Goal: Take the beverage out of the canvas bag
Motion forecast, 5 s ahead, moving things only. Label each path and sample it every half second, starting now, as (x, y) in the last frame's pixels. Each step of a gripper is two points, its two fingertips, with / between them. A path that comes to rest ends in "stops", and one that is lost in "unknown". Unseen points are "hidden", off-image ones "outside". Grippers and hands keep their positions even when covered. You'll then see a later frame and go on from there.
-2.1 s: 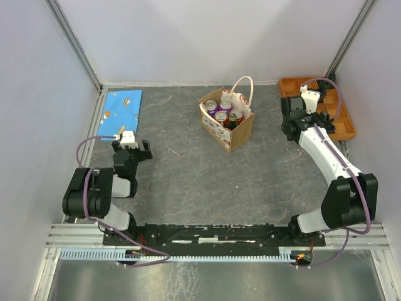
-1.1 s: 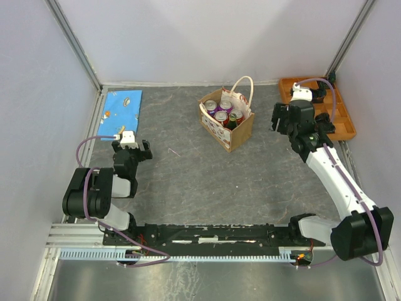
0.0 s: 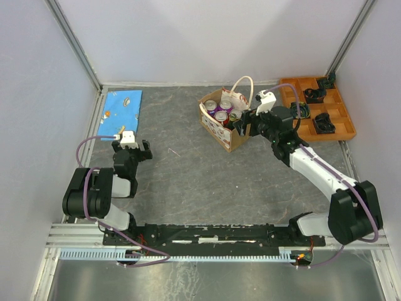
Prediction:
green glass bottle: (232, 129) (232, 129) (231, 127) (230, 126) (229, 120) (242, 115) (262, 117) (259, 138) (251, 147) stops
robot's right gripper: (233, 124)/(248, 118) (226, 120)/(239, 114) (224, 118)/(233, 114) (225, 115)/(230, 113) (221, 101)/(226, 99) (238, 72)/(246, 69) (262, 91)/(270, 89) (257, 115)/(264, 114) (247, 125)/(254, 124) (247, 130)/(253, 128) (240, 132)/(260, 128)

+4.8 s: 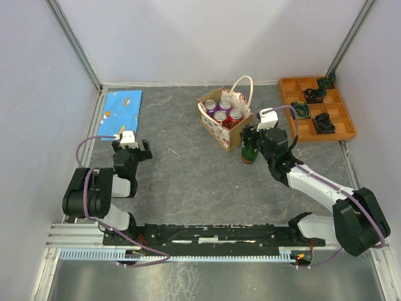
red soda can: (235, 120) (235, 120) (235, 120) (235, 120) (235, 120) (235, 120) (235, 120) (235, 120) (235, 120) (235, 120) (237, 112)
robot's right gripper: (241, 132)/(259, 128) (238, 106)/(260, 102) (224, 84)/(241, 78) (226, 108)/(240, 101) (231, 112)/(245, 106) (228, 116)/(243, 110) (230, 118)/(243, 112) (229, 120)/(242, 114) (229, 125)/(242, 119) (229, 125)/(242, 119) (232, 111)/(245, 104)

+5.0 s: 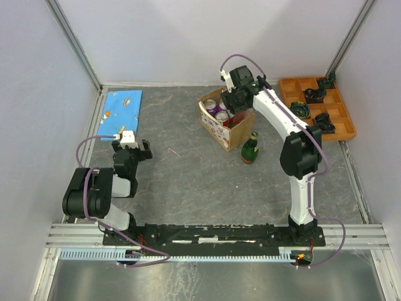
red soda can: (236, 113) (240, 102) hidden hidden (228, 157) (226, 158) stops
robot's right gripper: (231, 114)/(244, 107) (234, 96)/(250, 88) (228, 127)/(242, 116) (226, 157)/(238, 147) (220, 161)/(231, 151) (218, 163)/(230, 154) (218, 164)/(234, 152) (215, 134)/(233, 120) (223, 104)/(244, 95) (217, 105)/(235, 99) (213, 114)/(230, 109)

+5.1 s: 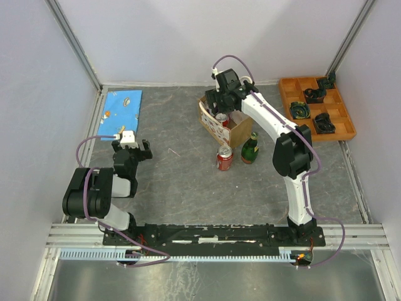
red soda can: (222, 122) (222, 122) (222, 122) (222, 121) (224, 108) (245, 124) (249, 156) (248, 169) stops
robot's right gripper: (213, 114)/(230, 109) (213, 122)/(229, 118) (215, 123)/(228, 119) (216, 121)/(229, 116) (222, 98)/(238, 93) (237, 122)/(253, 114) (244, 155)/(259, 147) (242, 167)/(256, 161) (242, 170)/(257, 164) (243, 167)/(263, 161) (243, 118)/(259, 113)

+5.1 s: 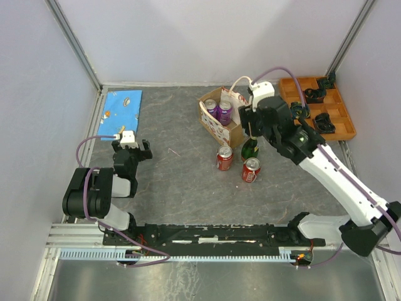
purple soda can: (225, 112) (225, 112) (225, 112) (225, 112) (225, 109) (225, 103) (227, 88) (228, 107) (234, 164) (229, 178) (227, 179)
robot's right gripper: (243, 123)/(261, 117) (224, 99)/(233, 95) (221, 103)/(235, 97) (220, 109)/(233, 103) (218, 110)/(231, 105) (218, 109)/(231, 104) (221, 88)/(234, 83) (223, 105)/(239, 96) (228, 158)/(241, 147) (225, 178)/(235, 167) (222, 181)/(232, 170)

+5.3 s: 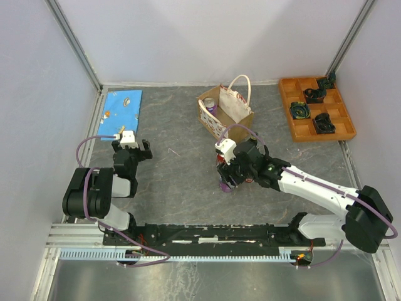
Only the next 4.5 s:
robot's right gripper: (223, 181)/(232, 169) (222, 178)/(236, 163) (212, 147)/(229, 132) (202, 90)/(216, 83) (216, 85)/(223, 84) (202, 100)/(219, 96) (202, 105)/(218, 101) (203, 106)/(216, 102) (203, 105)/(215, 102) (205, 102)/(217, 98)

